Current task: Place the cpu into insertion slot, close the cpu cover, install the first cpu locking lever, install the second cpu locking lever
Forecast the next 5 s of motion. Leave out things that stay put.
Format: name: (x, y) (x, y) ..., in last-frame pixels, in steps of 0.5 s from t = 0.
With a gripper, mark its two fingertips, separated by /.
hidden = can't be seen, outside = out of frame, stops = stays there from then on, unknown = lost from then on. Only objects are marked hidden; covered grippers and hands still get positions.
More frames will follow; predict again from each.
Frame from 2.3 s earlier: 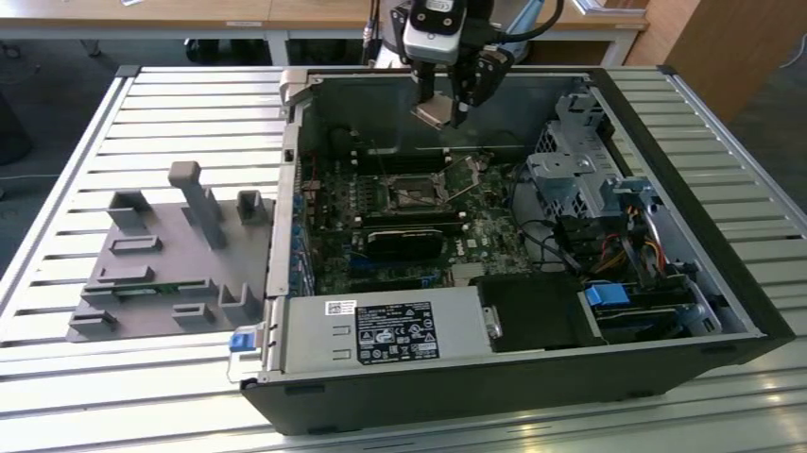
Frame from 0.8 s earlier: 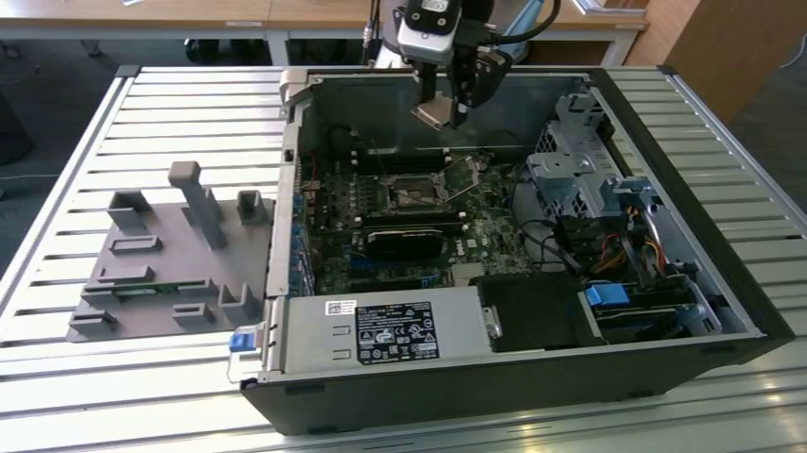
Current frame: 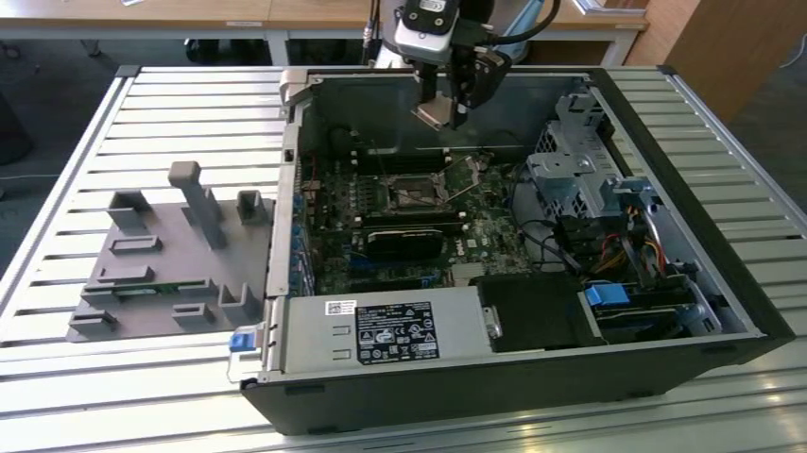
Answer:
silver CPU chip: (436, 112) (436, 113) (436, 113) (436, 114) (436, 115) (436, 116) (436, 117) (436, 119) (436, 122) (436, 126) (436, 129)
gripper: (453, 134)/(427, 114) (453, 134)/(428, 114) (453, 135)/(428, 114) (453, 135)/(428, 114) (452, 136)/(428, 115) (452, 137)/(428, 116) (452, 138)/(428, 117) (451, 142)/(430, 119) (450, 145)/(432, 122) (449, 149)/(434, 125) (447, 153)/(435, 128)

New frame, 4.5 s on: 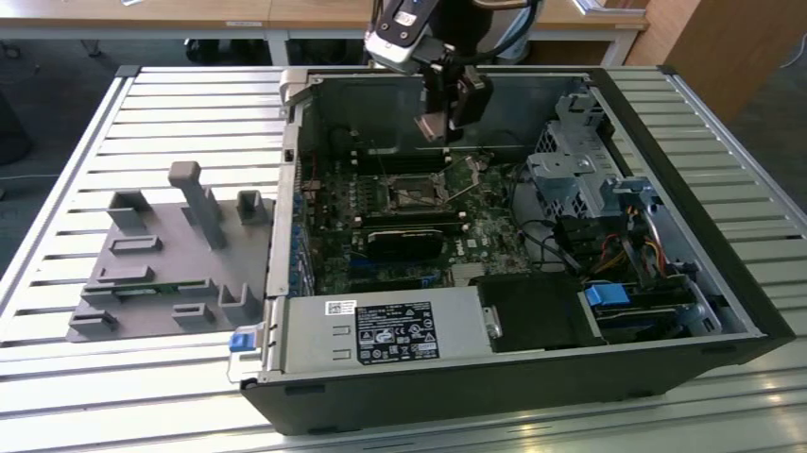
silver CPU chip: (436, 126) (436, 129) (435, 132) (435, 135) (434, 136) (434, 138) (433, 139) (433, 141) stops
gripper: (449, 149)/(434, 125) (447, 153)/(435, 128) (446, 156)/(436, 131) (444, 158)/(435, 133) (444, 160)/(434, 135) (443, 161)/(434, 136) (442, 163)/(433, 138) (442, 164)/(432, 139) stops

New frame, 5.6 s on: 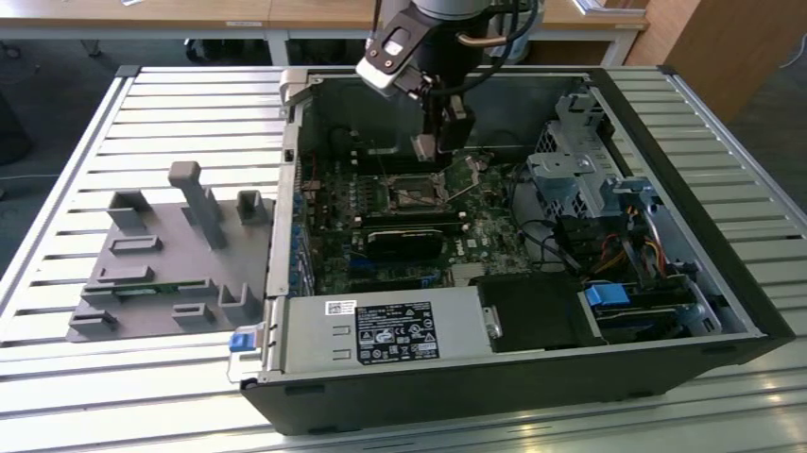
silver CPU chip: (430, 147) (430, 150) (429, 152) (429, 155) (429, 157) (428, 160) (427, 162) stops
gripper: (439, 170)/(430, 145) (438, 172)/(429, 147) (437, 175)/(429, 150) (437, 178)/(428, 153) (436, 181)/(428, 156) (435, 183)/(428, 159) stops

